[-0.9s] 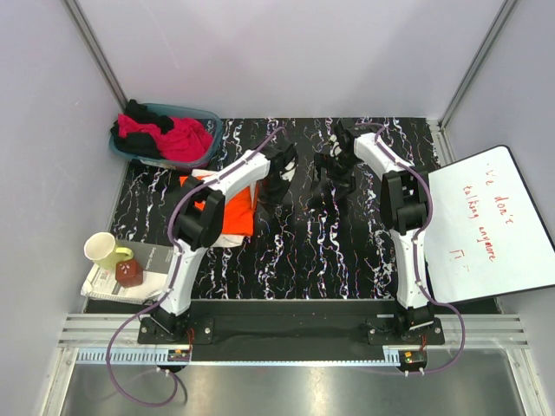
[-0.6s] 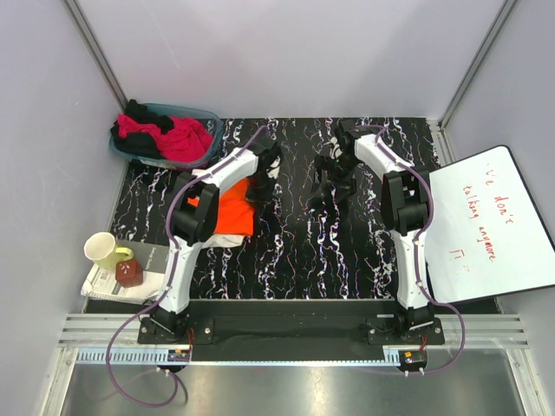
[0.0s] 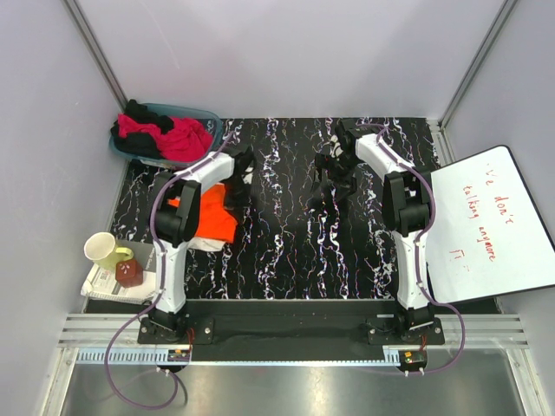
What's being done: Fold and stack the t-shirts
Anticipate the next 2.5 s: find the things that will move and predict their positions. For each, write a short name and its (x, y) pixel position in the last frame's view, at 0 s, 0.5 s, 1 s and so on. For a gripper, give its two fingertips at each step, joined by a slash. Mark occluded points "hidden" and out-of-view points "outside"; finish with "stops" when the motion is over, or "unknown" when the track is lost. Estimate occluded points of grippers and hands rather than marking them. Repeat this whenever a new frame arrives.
folded orange and white t-shirt stack: (202, 211) (178, 210) (158, 207) (150, 202) stops
robot's left gripper: (240, 222)/(240, 222) (212, 223)/(212, 223) (195, 217)/(195, 217) (187, 209)/(187, 209) (181, 183)/(210, 177) (232, 184)/(259, 187)

